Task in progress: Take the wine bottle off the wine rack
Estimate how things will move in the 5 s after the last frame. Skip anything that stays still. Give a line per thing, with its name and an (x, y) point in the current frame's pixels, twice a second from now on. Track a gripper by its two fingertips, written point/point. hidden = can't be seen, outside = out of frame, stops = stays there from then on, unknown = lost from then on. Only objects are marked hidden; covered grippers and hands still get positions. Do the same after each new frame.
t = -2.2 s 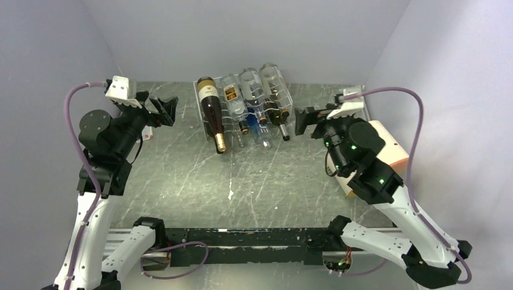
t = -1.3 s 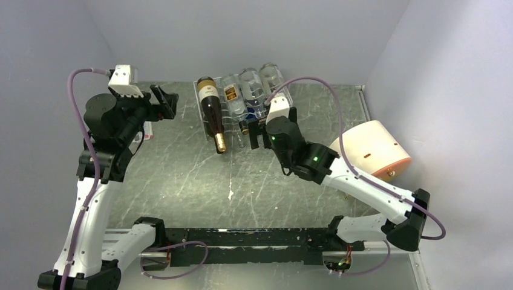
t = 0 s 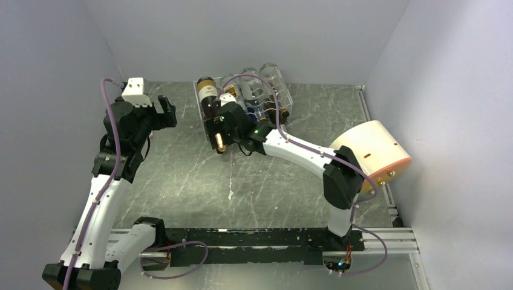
brown wine bottle with gold foil: (212, 111) (212, 111) (212, 111) (212, 111) (214, 113) (216, 114) (218, 114) (224, 115) (232, 116) (239, 140) (246, 165)
robot's left gripper: (147, 107)/(174, 106) (144, 108)/(169, 106) (143, 109)/(169, 107) (143, 109)/(168, 106) (147, 109)/(172, 107) (158, 109)/(182, 110) (167, 110)/(189, 114) (169, 110)/(190, 115) (181, 113)/(200, 123) (206, 122)/(220, 138) (236, 146)/(244, 170)
robot's right gripper: (211, 139)/(233, 131) (212, 141)/(228, 136) (211, 138)/(220, 137) (210, 135)/(218, 134) (214, 137)/(221, 138) (217, 134)/(222, 137) (220, 133)/(225, 137) (224, 130)/(228, 134) (236, 134)/(240, 139) (247, 157)/(251, 162) (256, 181)/(260, 185)

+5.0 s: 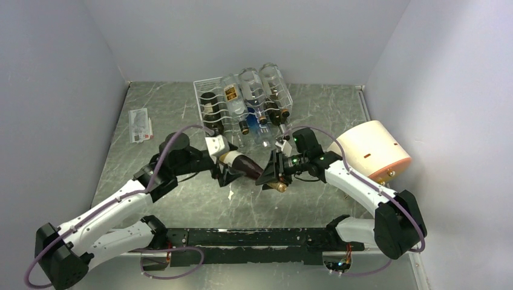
brown wine bottle with gold foil: (247, 167) (252, 179) (254, 181) (254, 181) (250, 179) (241, 178) (224, 172) (205, 164) (186, 157) (174, 113) (166, 96)
robot's left gripper: (238, 149)/(246, 172) (253, 165)/(255, 191) (267, 174)/(267, 199) (271, 176)/(271, 195) (271, 171)/(273, 187) (264, 165)/(268, 179) (245, 158)/(253, 171) (216, 145)/(227, 151) (178, 131)/(191, 132) (158, 88)/(171, 86) (153, 71)/(164, 70)
robot's right gripper: (256, 183)/(261, 186) (262, 193)/(267, 195) (263, 195)/(268, 196) (264, 193)/(269, 194) (262, 185)/(269, 186) (261, 170)/(272, 168) (284, 139)/(305, 138) (274, 151)/(293, 150) (274, 142)/(294, 138) (275, 144)/(295, 140) (275, 146)/(295, 141)

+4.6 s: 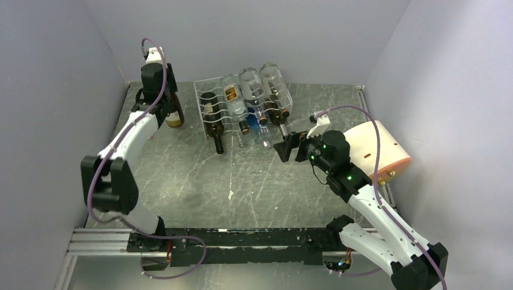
brown wine bottle with gold foil: (172, 103) (164, 94) (162, 92) (158, 89) stops
robot's left gripper: (157, 79)/(169, 78) (151, 70)/(162, 69) (149, 71)/(161, 70) (129, 52)/(154, 48) (140, 75)/(164, 71) (170, 84)/(191, 88) (172, 84)/(192, 89) (175, 84)/(195, 91) (175, 83)/(195, 91) (176, 83)/(197, 90) (183, 86)/(202, 94)
robot's right gripper: (275, 145)/(295, 140) (275, 146)/(295, 142) (271, 149)/(290, 145) (267, 146)/(287, 142) (254, 138)/(272, 136) (235, 126)/(254, 123) (236, 127)/(251, 125) (233, 121)/(245, 121) (235, 120)/(242, 121) stops

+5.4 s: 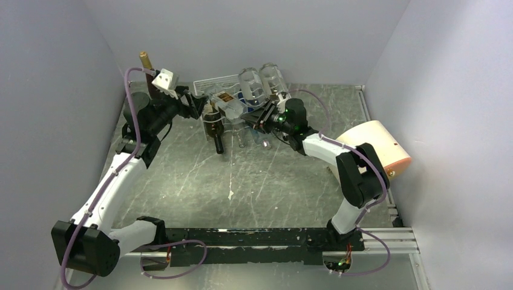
clear bottle with black and gold label: (232, 107) (232, 101) (232, 107) (236, 122) (239, 139) (242, 150) (233, 159) (209, 153) (177, 132) (156, 116) (156, 114)
robot's left gripper: (189, 88)/(208, 97) (203, 97)/(221, 111) (233, 123)/(244, 147) (245, 130)/(253, 155) (254, 136)/(257, 160) (259, 140)/(261, 157) (241, 149)/(248, 166) (181, 130)/(200, 134) (134, 121)/(151, 114) (141, 103)/(158, 101) (147, 103)/(164, 101)
robot's right gripper: (242, 116)/(245, 120) (247, 112)/(249, 117) (251, 121)/(253, 125) (260, 134)/(261, 138) (264, 151)/(266, 155) (267, 159)/(269, 163) (265, 143)/(275, 148) (275, 124)/(292, 126) (278, 130)/(295, 133) stops

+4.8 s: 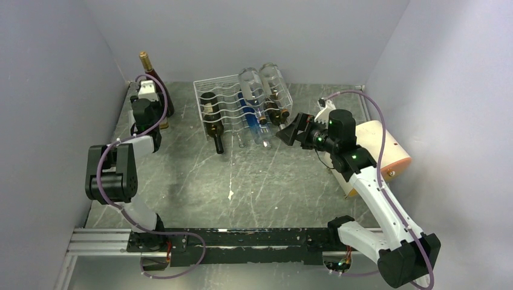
plain clear glass bottle: (253, 91) (253, 91) (253, 91) (253, 91) (253, 91) (253, 91) (254, 92) (254, 94) (255, 96) (256, 101) (257, 106)
robot's left gripper: (146, 103)/(163, 101) (139, 103)/(162, 99) (129, 99)/(151, 88) (130, 85)/(156, 78) (174, 84)/(198, 89) (179, 85)/(203, 92) (181, 85)/(204, 92) (182, 86)/(205, 93) (182, 86)/(206, 93) (190, 88)/(212, 97) (216, 100)/(233, 117)
robot's right gripper: (277, 133)/(295, 136) (278, 133)/(295, 136) (280, 135)/(298, 137) (277, 133)/(297, 136) (256, 117)/(275, 117) (253, 113)/(267, 112) (252, 115)/(263, 115) (251, 114)/(259, 113) (252, 115)/(258, 118) (253, 115)/(257, 119) (259, 121)/(262, 125)

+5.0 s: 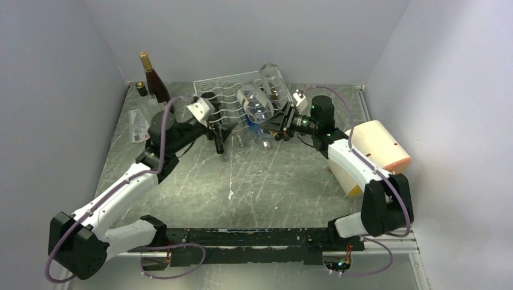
plain clear glass bottle: (257, 107) (262, 137) (262, 157) (263, 171) (259, 178) (251, 181) (242, 182) (224, 175) (196, 156) (158, 143) (157, 140)
robot's left gripper: (222, 104)/(238, 123) (266, 159)/(269, 183) (270, 163)/(271, 187) (284, 163)/(286, 186) (284, 171)/(286, 185) (281, 166)/(284, 178) (270, 163)/(275, 173) (240, 151)/(248, 157) (185, 133)/(194, 134) (133, 122)/(142, 118) (133, 119)/(142, 116)
robot's right gripper: (260, 125)/(263, 129) (270, 160)/(275, 162) (274, 178)/(279, 179) (275, 182)/(280, 184) (274, 183)/(279, 184) (269, 175)/(277, 175) (263, 168)/(271, 167) (272, 129)/(290, 127) (279, 131)/(300, 131) stops

